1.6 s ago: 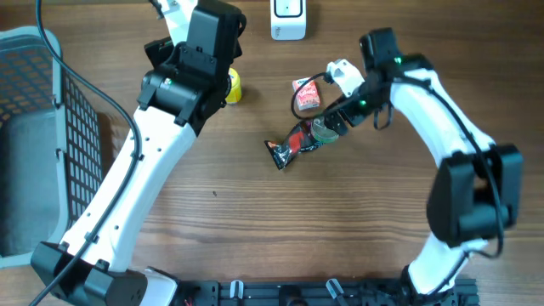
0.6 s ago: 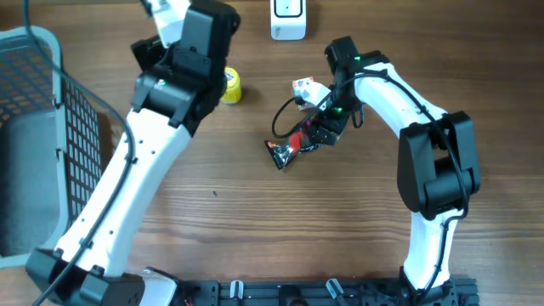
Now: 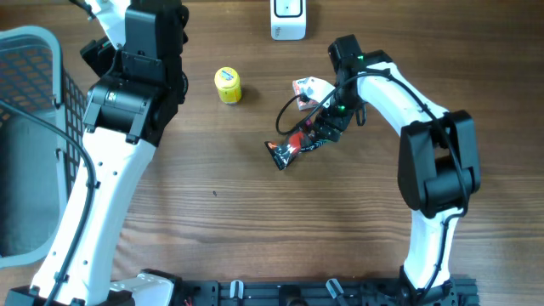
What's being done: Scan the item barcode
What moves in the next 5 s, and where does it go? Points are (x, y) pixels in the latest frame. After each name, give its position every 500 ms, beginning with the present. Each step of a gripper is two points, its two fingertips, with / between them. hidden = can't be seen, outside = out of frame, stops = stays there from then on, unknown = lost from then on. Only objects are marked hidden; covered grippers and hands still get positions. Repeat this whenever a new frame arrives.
robot's right gripper: (320, 137)/(335, 109) (322, 134)/(337, 108) (329, 137)/(345, 109) (329, 136)/(345, 110) (324, 126)/(338, 107) (324, 126)/(338, 106) (323, 128)/(341, 104) (325, 127)/(341, 106) (328, 132)/(348, 106) (329, 131)/(346, 108) (326, 121)/(343, 100)

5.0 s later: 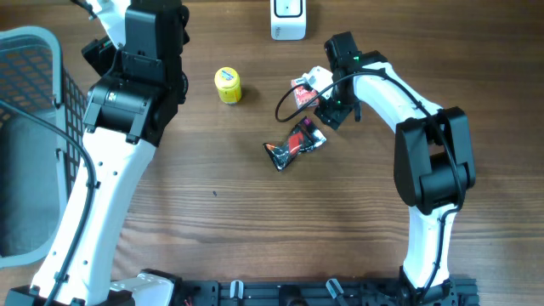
round tin can with green label: hidden hidden hidden (312, 65) hidden hidden (288, 14) (286, 12) (285, 11) hidden hidden
robot's left gripper: (99, 41)/(150, 12) (98, 41)/(149, 12) (96, 42)/(147, 13) (89, 44)/(139, 14) stops
robot's right gripper: (326, 121)/(343, 100) (322, 110)/(341, 90) (314, 84)/(336, 69) (299, 67)/(324, 57) (285, 43)/(311, 33) (281, 11)/(309, 1) (279, 9)/outside (276, 6)/outside (274, 2)/outside (275, 8)/outside (341, 0)/outside

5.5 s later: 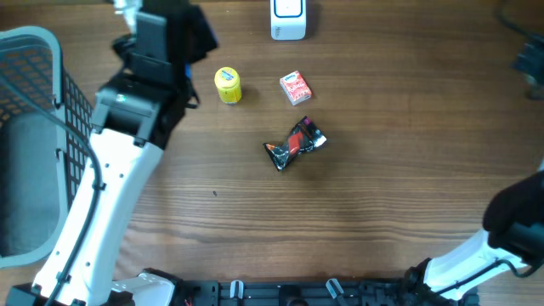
round tin can with green label: (537, 88) hidden (524, 141) stops
small red and white pack: (296, 88) (296, 88) (296, 88) (296, 88) (296, 88) (296, 88) (295, 88) (294, 89) (293, 89) (290, 99) (286, 116)
black and red foil packet: (295, 144) (295, 144) (295, 144) (295, 144) (295, 144) (295, 144) (295, 144) (295, 144) (295, 144) (293, 149) (291, 156)
robot's left gripper: (143, 35)/(195, 14) (207, 44)/(258, 36) (226, 51)/(277, 46) (220, 33)/(272, 26) (98, 35)/(157, 6) (83, 54)/(141, 25) (98, 56)/(153, 29) (99, 54)/(154, 27) (99, 57)/(154, 29) (99, 57)/(154, 30) (103, 59)/(157, 32)
robot's right gripper: (532, 61)/outside (520, 129)/(542, 151) (513, 127)/(542, 156) (539, 91)/outside (419, 42)/(455, 59) (303, 102)/(338, 99) (290, 95)/(323, 83) (273, 104)/(304, 89) (288, 100)/(304, 92) (293, 114)/(305, 108) (286, 128)/(299, 125)

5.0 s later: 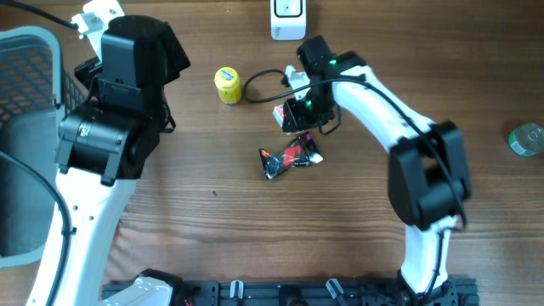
small red and white pack: (286, 116) (306, 98) (313, 92) (314, 80) (318, 58) (320, 59) (323, 60) (320, 77) (314, 105) (317, 121) (310, 85)
robot's left gripper: (103, 59)/(157, 32) (161, 61)/(211, 45) (186, 68)/(233, 55) (191, 72)/(237, 57) (194, 79)/(238, 63) (194, 81)/(238, 65) (198, 84)/(242, 67) (198, 88)/(241, 71) (198, 88)/(241, 71) (198, 90)/(241, 73) (196, 85)/(240, 68)
robot's right gripper: (286, 128)/(299, 125) (307, 108)/(317, 114) (309, 94)/(312, 106) (306, 71)/(308, 88) (315, 46)/(313, 63) (316, 49)/(315, 61) (323, 47)/(322, 59) (317, 60)/(316, 70) (311, 96)/(312, 104) (313, 113)/(314, 120) (308, 79)/(308, 88)

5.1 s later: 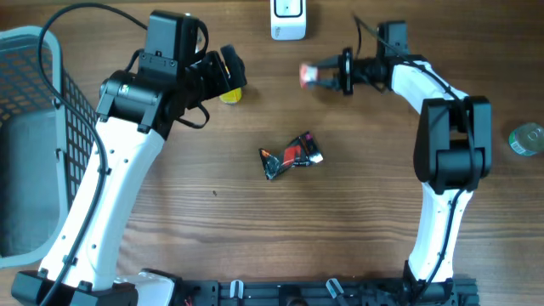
small red and white pack: (308, 76) (302, 28) (303, 16) (298, 9) (295, 5) (277, 2) (283, 5) (278, 5) hidden hidden (537, 161)
robot's left gripper: (196, 82)/(240, 65) (184, 77)/(229, 59) (173, 71)/(219, 52) (165, 66)/(211, 46) (161, 65)/(207, 44) stops
robot's right gripper: (306, 65)/(306, 76) (302, 34)/(302, 43) (301, 30)/(301, 34) (295, 18)/(298, 21) outside outside/(278, 2) (274, 15)/(277, 19) (265, 16)/(269, 19) (328, 3)/(335, 8) (507, 79)/(516, 87) (537, 155)/(542, 165)

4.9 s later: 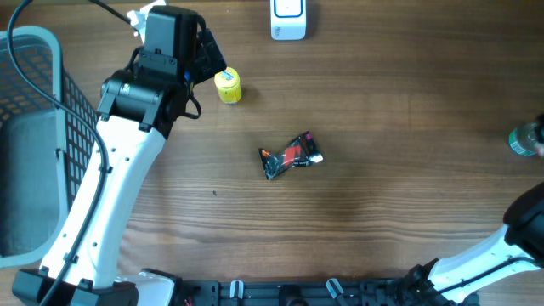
small red and white pack: (542, 150) (525, 167) stops
robot's left gripper: (160, 66)/(206, 46) (161, 67)/(207, 47) (161, 62)/(207, 42) (142, 49)/(191, 29) (59, 75)/(120, 45) (16, 101)/(78, 61) outside/(48, 62) outside/(46, 69) outside/(49, 78) outside/(54, 79) outside/(59, 82)
robot's right gripper: outside (527, 160)/(541, 186) (520, 138)/(542, 175) (439, 78)/(473, 103) (308, 52)/(343, 67) (258, 11)/(298, 23) outside outside (193, 9)/(235, 9) (202, 44)/(240, 47) (211, 74)/(249, 76)

